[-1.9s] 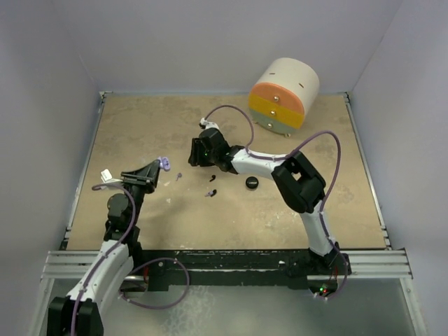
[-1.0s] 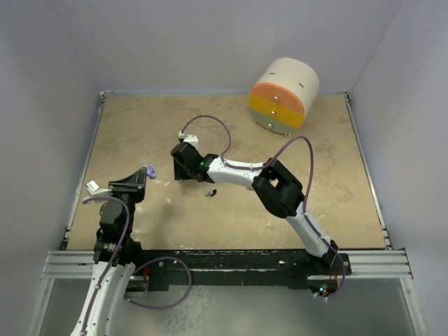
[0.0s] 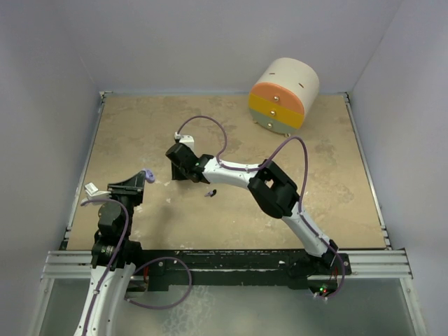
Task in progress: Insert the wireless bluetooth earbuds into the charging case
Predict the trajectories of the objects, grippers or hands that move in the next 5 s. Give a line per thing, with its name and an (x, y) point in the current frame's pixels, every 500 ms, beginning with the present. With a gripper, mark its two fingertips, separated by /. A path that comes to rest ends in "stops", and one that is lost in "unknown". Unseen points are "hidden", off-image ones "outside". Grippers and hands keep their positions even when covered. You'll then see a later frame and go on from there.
purple charging case: (148, 176) (148, 176) (148, 177) (157, 173) (178, 162) (196, 154) (204, 151) (210, 150) (212, 156) (214, 152) (217, 153)
purple earbud: hidden hidden hidden hidden hidden (228, 141) (228, 150) (228, 156) (223, 143) (221, 140) (220, 139)
robot's left gripper: (142, 174)/(143, 172) (142, 175)/(142, 173) (142, 176)/(142, 173) (151, 175)/(151, 172) (173, 158)/(174, 155) (192, 151)/(192, 148) (201, 146)/(201, 143) (206, 149)/(205, 146) (208, 152)/(207, 149) (211, 150)/(210, 147) (214, 152)/(212, 149)
robot's right gripper: (174, 174)/(182, 173) (174, 174)/(180, 173) (177, 174)/(179, 173) (190, 172)/(191, 172) (224, 137)/(224, 137) (231, 131)/(231, 131) (235, 145)/(235, 145) (228, 154)/(228, 154) (224, 141)/(224, 141) (219, 138)/(220, 138) (218, 139)/(219, 139)

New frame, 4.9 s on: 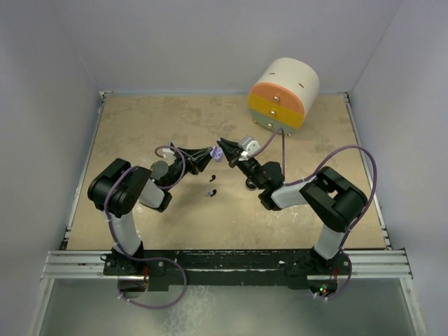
purple charging case: (217, 153) (217, 151) (217, 150) (216, 149) (217, 146) (218, 142) (217, 143) (215, 150) (211, 155) (206, 159) (201, 164)
purple earbud: (220, 139) (220, 140) (220, 140) (219, 142) (219, 141) (219, 140) (218, 143) (216, 149) hidden hidden hidden
robot's left gripper: (214, 151)/(212, 148) (214, 149)/(213, 146) (214, 147)/(212, 144) (213, 146)/(212, 143) (214, 145)/(212, 142) (214, 140)/(213, 137) (215, 140)/(213, 137) (214, 144)/(212, 141) (207, 158)/(205, 155) (202, 157)/(201, 154) (197, 161)/(197, 158)
robot's right gripper: (218, 139)/(219, 139) (218, 139)/(219, 139) (218, 140)/(219, 139) (219, 141)/(219, 141) (220, 141)/(220, 141) (221, 144)/(226, 141) (233, 150)/(244, 143) (242, 141)/(251, 138) (242, 113)/(258, 114) (249, 133)/(266, 136) (249, 138)/(266, 140)

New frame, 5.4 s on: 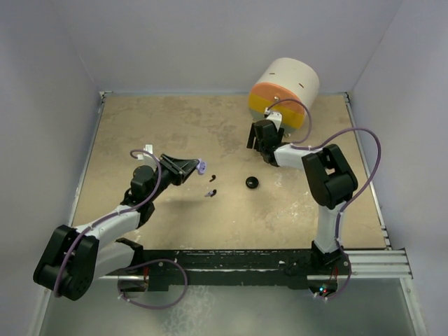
robot's right gripper: (253, 141)/(270, 143) (252, 141)/(269, 144) (250, 141)/(266, 144) (253, 140)/(265, 144) (259, 142)/(268, 144) (262, 143)/(268, 145) (262, 144)/(269, 145) (265, 145)/(267, 145) (260, 144)/(263, 144) (247, 145)/(249, 145) (234, 152)/(236, 152)

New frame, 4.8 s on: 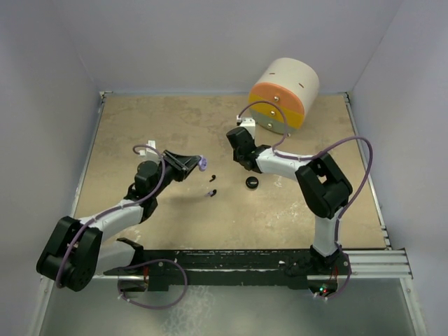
robot's right gripper: (241, 152)/(243, 152) (227, 153)/(232, 154) (223, 147)/(236, 147) (222, 154)/(235, 148) (225, 160)/(236, 153) (222, 160)/(230, 153) (220, 161)/(227, 156) (217, 166)/(224, 160) (213, 166)/(219, 160) (210, 163)/(217, 158) (215, 163)/(223, 158)

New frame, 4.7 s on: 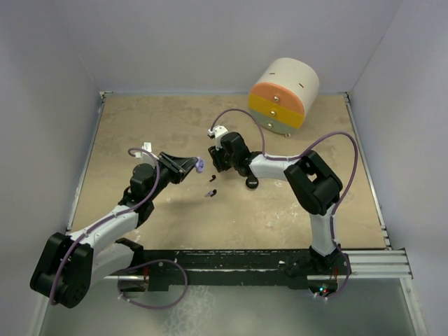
purple charging case: (199, 165) (199, 165) (199, 165) (198, 165) (197, 166) (197, 164) (198, 156) (201, 148) (205, 146) (209, 142) (215, 140)
robot's left gripper: (195, 161)/(196, 159) (195, 161)/(196, 159) (194, 160)/(195, 158) (194, 161)/(195, 159) (193, 162)/(194, 159) (193, 161)/(194, 159) (194, 145)/(195, 143) (197, 144)/(198, 142) (200, 142)/(201, 141) (206, 140)/(207, 138) (210, 136)/(210, 133)
robot's right gripper: (214, 163)/(221, 159) (215, 159)/(222, 155) (216, 162)/(223, 158) (214, 162)/(220, 158) (216, 161)/(219, 158) (214, 157)/(217, 156) (220, 121)/(222, 121) (219, 133)/(220, 134) (221, 134)/(221, 135) stops

